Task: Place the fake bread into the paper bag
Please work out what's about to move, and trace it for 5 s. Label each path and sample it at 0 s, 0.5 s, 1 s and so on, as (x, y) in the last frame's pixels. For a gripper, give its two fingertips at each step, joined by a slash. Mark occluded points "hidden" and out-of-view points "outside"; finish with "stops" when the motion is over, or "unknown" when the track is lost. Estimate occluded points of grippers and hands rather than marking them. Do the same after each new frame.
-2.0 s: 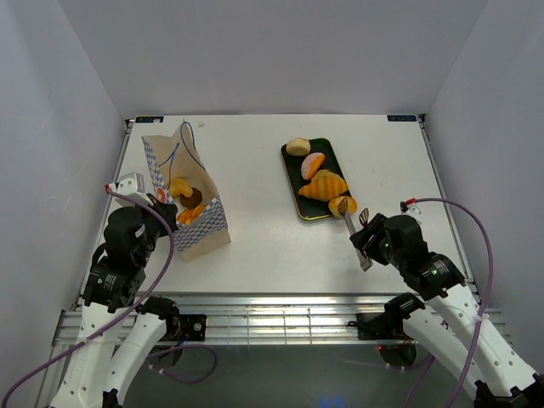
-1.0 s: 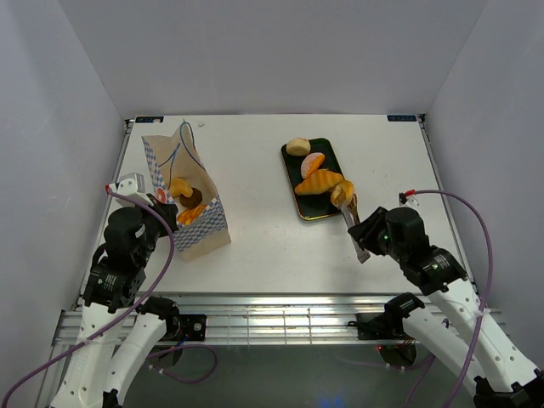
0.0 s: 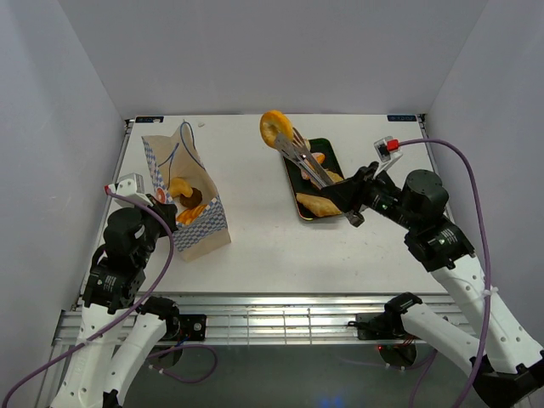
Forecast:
ring-shaped bagel: (276, 129) (197, 144) (179, 148) (176, 146) (170, 191) (172, 201) stops
metal tongs: (319, 177) (254, 177) (237, 175) (232, 173) (230, 167) (275, 140) (320, 167) (353, 210) (350, 230) (344, 233) (339, 232)
robot's left gripper: (173, 205)/(173, 205) (172, 205)/(172, 205) (159, 207)/(159, 207) (152, 213)/(152, 213) (153, 213)/(153, 213) (153, 212)/(153, 212) (155, 210)/(155, 210) (160, 212)/(160, 212) (162, 213)/(162, 213) stops
robot's right gripper: (322, 188)/(327, 185) (267, 191)/(271, 185) (247, 189)/(251, 183) (240, 189)/(247, 179) (239, 184)/(248, 172) (280, 161)/(292, 150) (317, 181)/(333, 177) (344, 220)/(363, 218) (343, 237)/(363, 235) (336, 242)/(357, 237) (334, 239)/(355, 233)

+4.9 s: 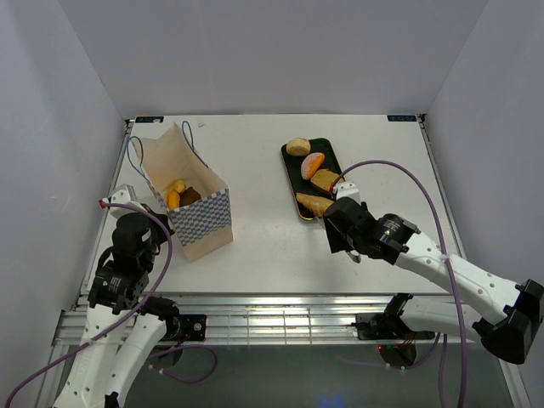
long striped croissant: (320, 205) (319, 205) (318, 203) (313, 195) (287, 166) (229, 135) (174, 127) (162, 150) (175, 207) stops
metal tongs: (340, 233) (338, 228) (339, 224) (337, 218) (318, 196) (277, 167) (233, 158) (215, 161) (214, 150) (243, 139) (304, 158)
robot's right gripper: (334, 239)/(355, 233) (331, 234)/(351, 227) (334, 231)/(346, 227) (333, 227)/(343, 224) (323, 206)/(332, 204) (281, 177)/(288, 173) (242, 168)/(247, 162) (224, 174)/(230, 168) (220, 167)/(229, 157) (251, 153)/(263, 142) (297, 169)/(314, 163)

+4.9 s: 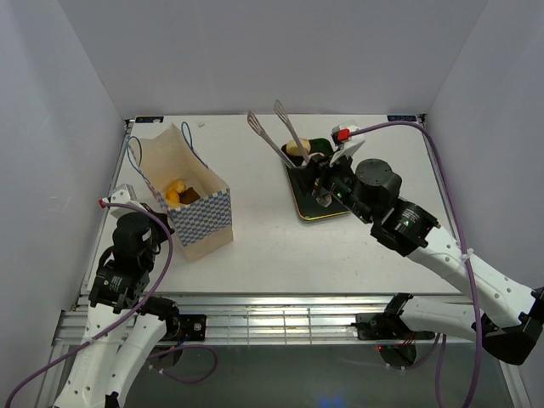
metal tongs: (296, 155) (350, 176) (379, 199) (377, 204) (374, 212) (373, 217) stops
robot's left gripper: (163, 214)/(163, 214) (163, 214)/(163, 214) (163, 214)/(163, 214) (164, 214)/(164, 214) (164, 214)/(164, 214) (164, 214)/(164, 214) (163, 214)/(163, 214) (157, 217)/(167, 212) (139, 214)/(155, 204) (128, 203)/(150, 192) (129, 195)/(156, 183)
robot's right gripper: (291, 168)/(307, 161) (346, 179)/(364, 180) (371, 202)/(386, 208) (369, 211)/(384, 217) (365, 219)/(382, 225) (363, 225)/(382, 231) (359, 225)/(384, 232) (362, 210)/(389, 218) (356, 193)/(379, 198) (339, 180)/(365, 182) (340, 184)/(368, 185)

